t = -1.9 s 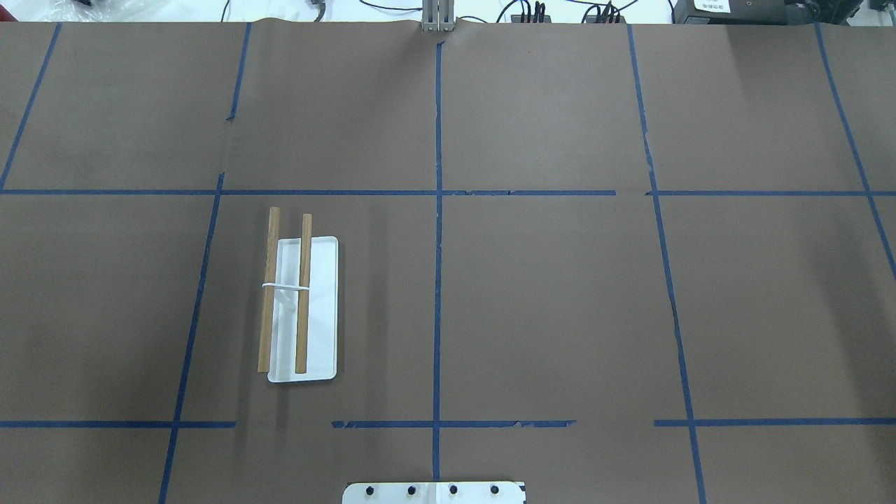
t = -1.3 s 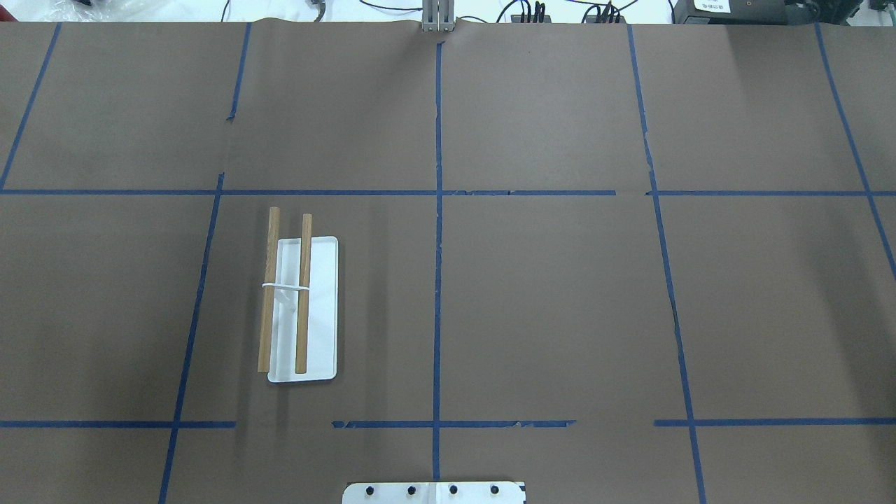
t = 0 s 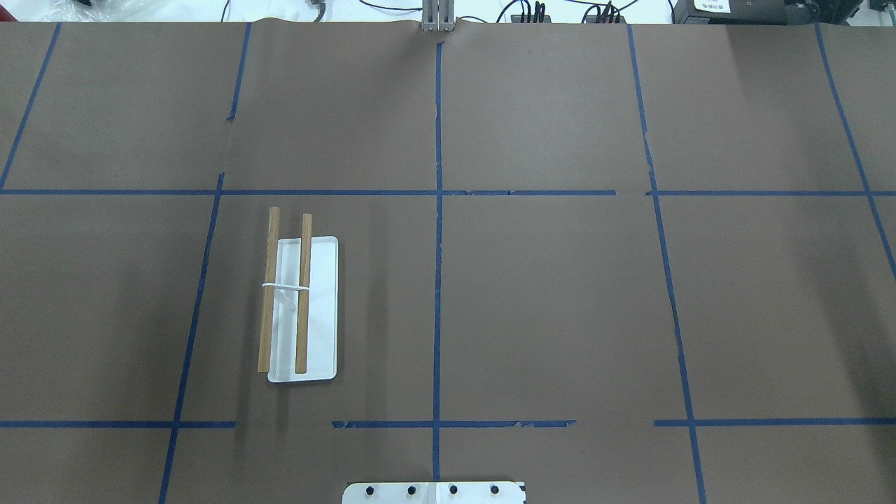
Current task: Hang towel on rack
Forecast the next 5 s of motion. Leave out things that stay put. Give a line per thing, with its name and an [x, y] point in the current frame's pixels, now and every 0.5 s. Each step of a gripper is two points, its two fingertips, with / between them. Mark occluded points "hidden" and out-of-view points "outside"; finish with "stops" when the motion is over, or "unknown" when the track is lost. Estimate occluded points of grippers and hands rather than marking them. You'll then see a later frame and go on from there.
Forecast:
purple towel: hidden hidden hidden hidden hidden hidden hidden hidden [868, 179] [759, 157] [604, 173]
robot's left gripper: outside outside outside outside outside outside outside outside outside outside [132, 105]/[182, 103]
robot's right gripper: outside outside outside outside outside outside outside outside outside [811, 101]/[813, 101] [626, 132]/[628, 132]

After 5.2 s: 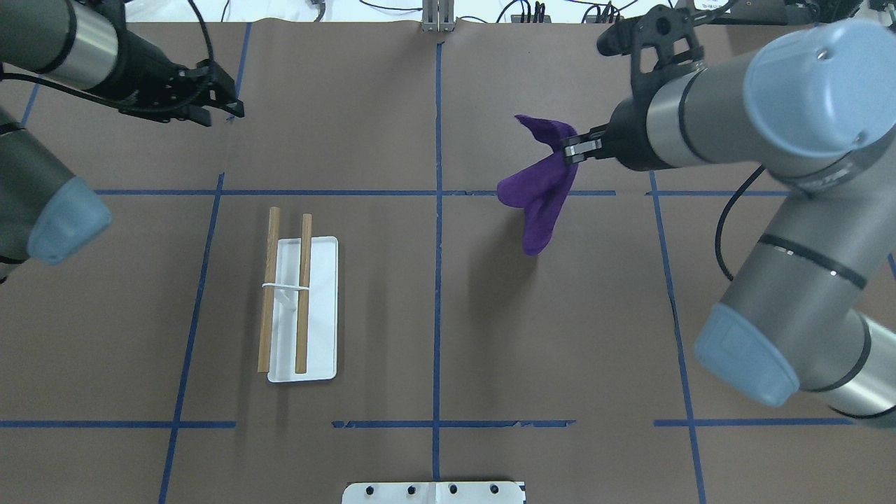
purple towel: [540, 183] [478, 226] [445, 229] [448, 230] [448, 230] [416, 223] [388, 242] [339, 256] [281, 253] [299, 255] [305, 255]
robot's left gripper: [199, 118]/[243, 108] [313, 131]/[341, 113] [379, 161]/[407, 139] [396, 166]/[422, 146] [413, 155]/[414, 155] [402, 159]/[403, 159] [328, 192]/[329, 191] [222, 234]/[222, 234] [158, 241]/[158, 241] [147, 238]/[160, 241] [60, 197]/[104, 217]
robot's right gripper: [577, 148]/[579, 148] [491, 186]/[493, 185] [459, 190]/[461, 190] [456, 190]/[458, 189] [455, 191]/[458, 191] [455, 221]/[491, 209] [528, 211]/[587, 194] [607, 199]/[663, 176] [647, 198]/[701, 173] [658, 196]/[713, 171] [739, 214]/[798, 195]

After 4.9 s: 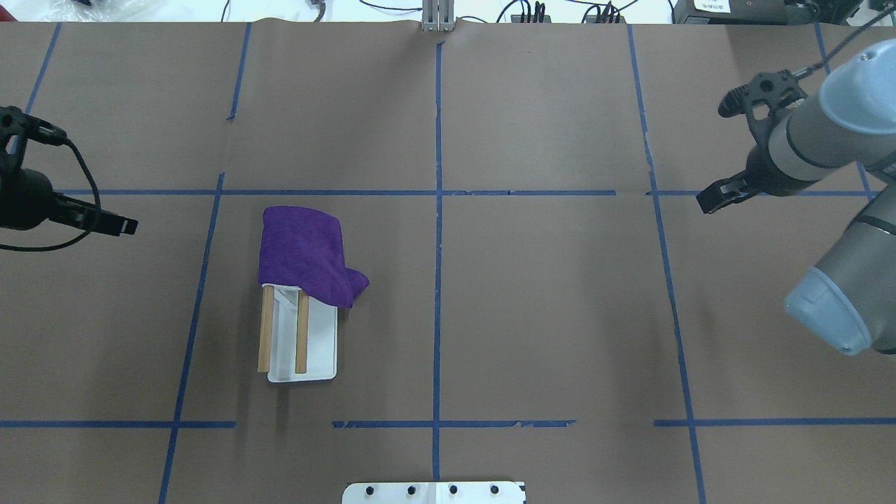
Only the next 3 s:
robot's left gripper: [87, 209]/[127, 225] outside/[5, 191] outside outside outside outside outside
robot's right gripper: [715, 209]/[772, 189] [837, 213]/outside outside outside outside outside outside

